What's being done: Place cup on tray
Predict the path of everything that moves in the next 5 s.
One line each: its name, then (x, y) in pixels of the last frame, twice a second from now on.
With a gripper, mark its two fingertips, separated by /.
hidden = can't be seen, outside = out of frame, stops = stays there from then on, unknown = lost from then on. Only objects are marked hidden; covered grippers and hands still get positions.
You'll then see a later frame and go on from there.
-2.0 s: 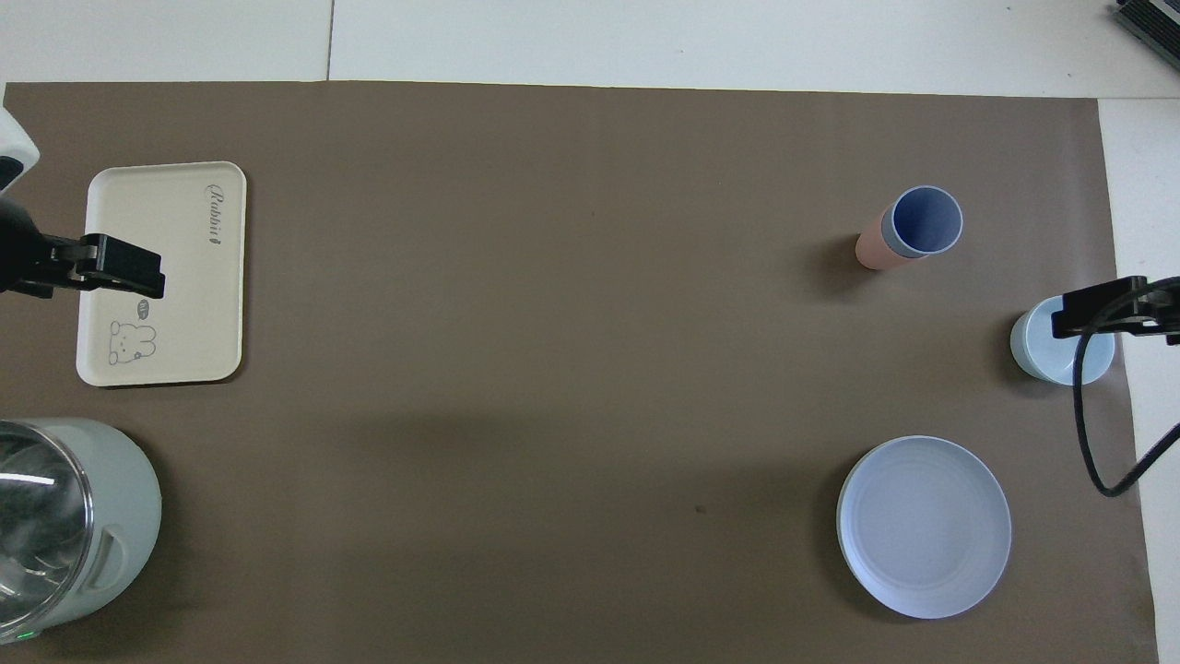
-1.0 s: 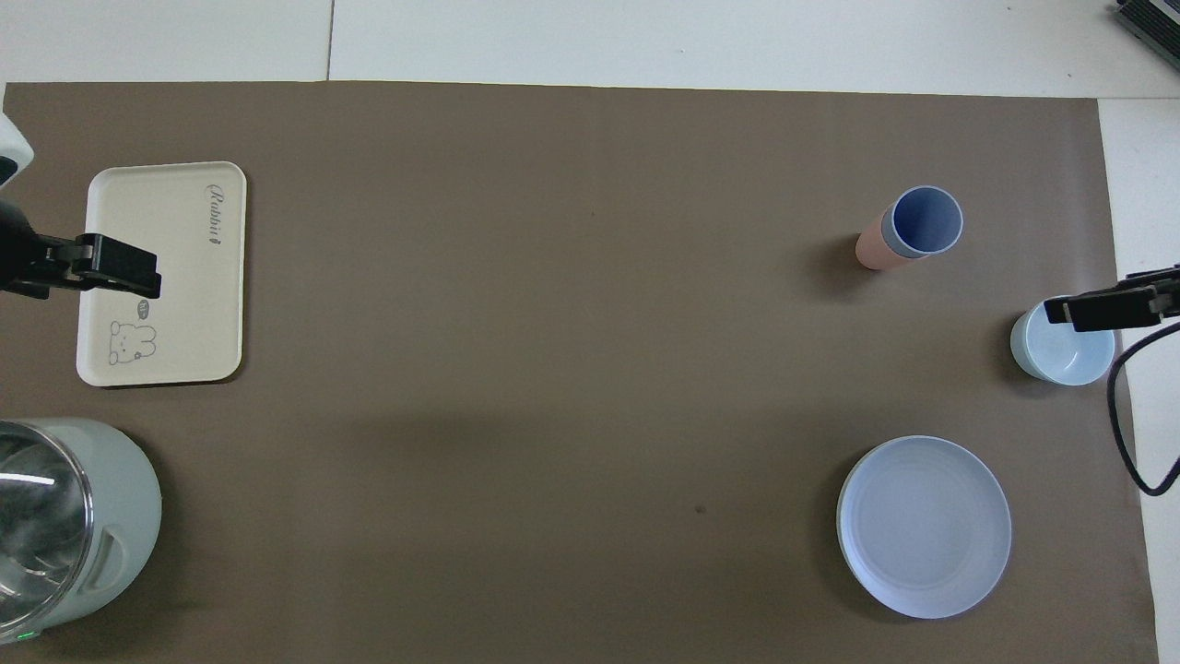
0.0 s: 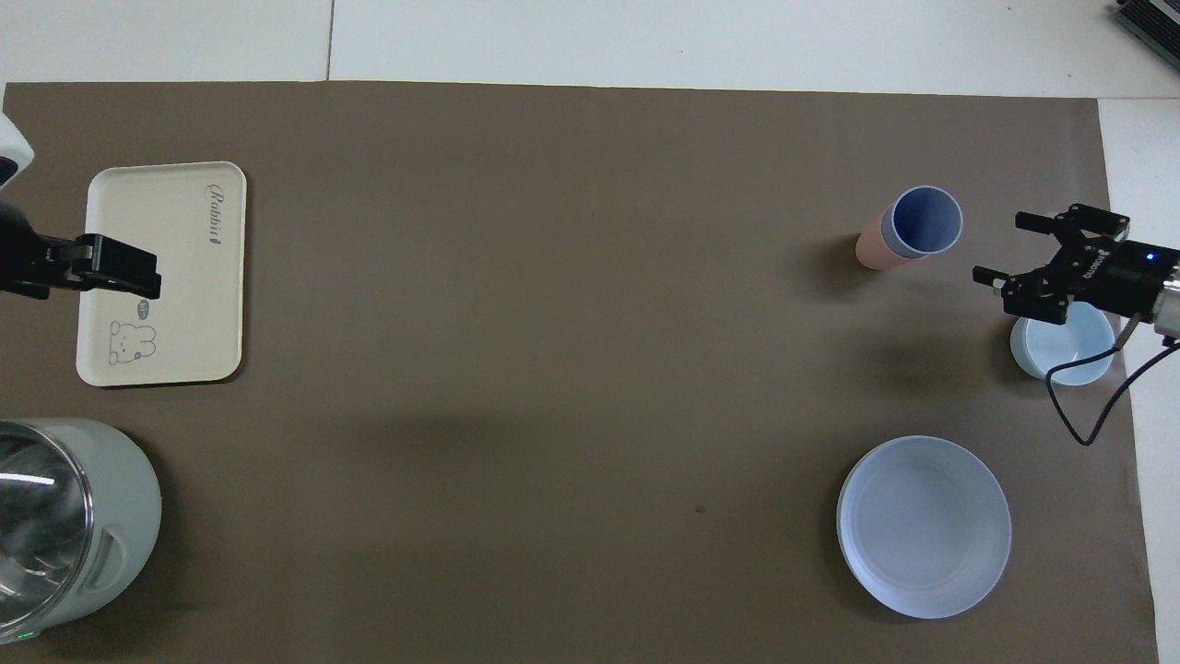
blue cup: (914, 227) (914, 227) (914, 227) (914, 226) (913, 224) (905, 210) (875, 161) (747, 152) (692, 159) (637, 186) (630, 189)
pink cup: (898, 234) (898, 234) (898, 234) (897, 234) (896, 233) (889, 221) (861, 179) (746, 170) (698, 178) (650, 201) (644, 204)
robot's left gripper: (147, 285)/(42, 286) (147, 285)/(42, 287) (147, 285)/(42, 287) (147, 285)/(42, 287) (147, 286)/(42, 287) (147, 286)/(42, 287) (165, 290)/(60, 288) (235, 311)/(143, 314) (393, 232)/(325, 266) (542, 185)/(486, 234) (612, 205)/(568, 237)
robot's right gripper: (1016, 218)/(975, 268) (986, 207)/(945, 258) (942, 221)/(906, 269) (923, 210)/(885, 257) (914, 209)/(879, 252) (915, 195)/(881, 236) (882, 138)/(837, 183) (763, 147)/(713, 194) (715, 156)/(666, 206) (673, 178)/(626, 232) (659, 185)/(614, 242)

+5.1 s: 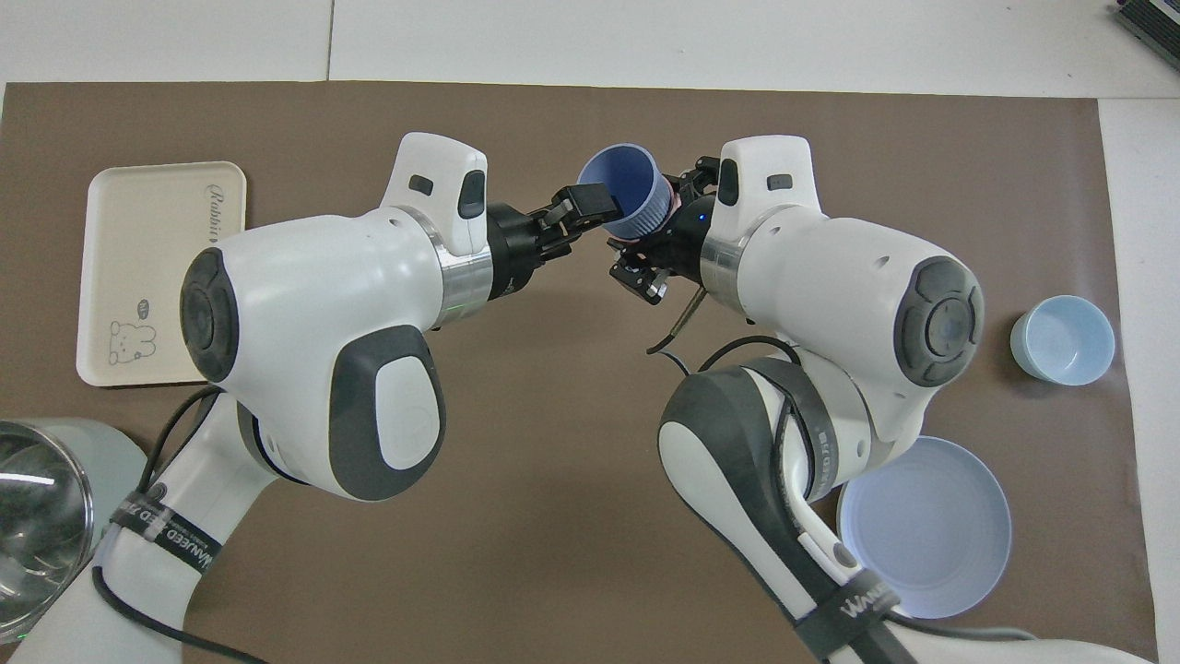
blue cup: (629, 190) (611, 188) (601, 164) (553, 132) (320, 132) (137, 180) (123, 222) (131, 236) stops
pink cup: (643, 205) (632, 212) (632, 211) (629, 211) (688, 172) (750, 139) (761, 137) (826, 126) (893, 118) (912, 131) (901, 174)
robot's left gripper: (614, 208)/(573, 238) (601, 218)/(589, 226) (579, 190)/(572, 195) (497, 142)/(493, 145) (234, 137)/(231, 139) (76, 199)/(72, 201) (79, 240)/(76, 242) (107, 258)/(104, 259) (105, 226)/(66, 245) (111, 225)/(42, 241) (157, 250)/(72, 248)
robot's right gripper: (652, 189)/(607, 246) (656, 186)/(611, 244) (659, 179)/(614, 237) (654, 184)/(610, 242) (715, 148)/(661, 198) (768, 122)/(712, 165) (768, 122)/(712, 165) (782, 119)/(727, 160) (932, 80)/(874, 123) (928, 115)/(878, 151) (928, 153)/(887, 187)

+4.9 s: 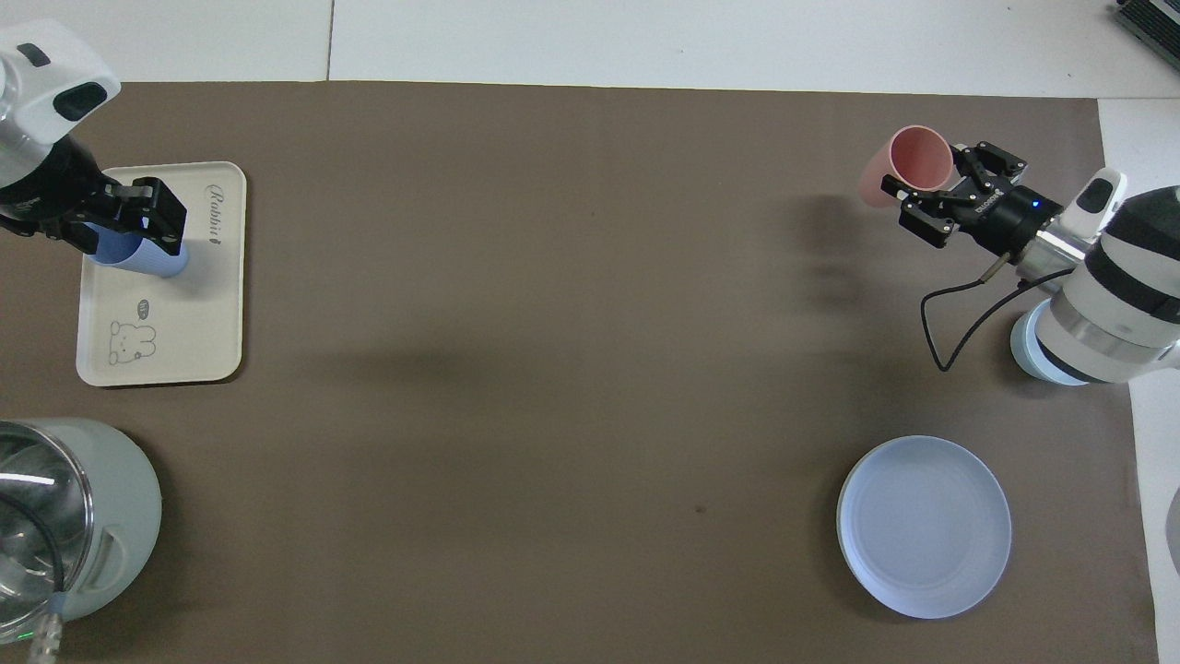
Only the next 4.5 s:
pink cup: (905, 166) (889, 200) stops
robot's left gripper: (167, 245)/(88, 244) (136, 290)/(45, 290) (168, 302)/(84, 302) (176, 299)/(81, 303) stops
robot's right gripper: (927, 143)/(884, 177) (907, 182)/(868, 215) (929, 175)/(878, 213) (962, 137)/(898, 177) (998, 132)/(932, 180) (1026, 148)/(954, 197) (1036, 219)/(955, 241) (1118, 277)/(1023, 281) (1151, 304)/(1049, 309) (1146, 309)/(1043, 316)

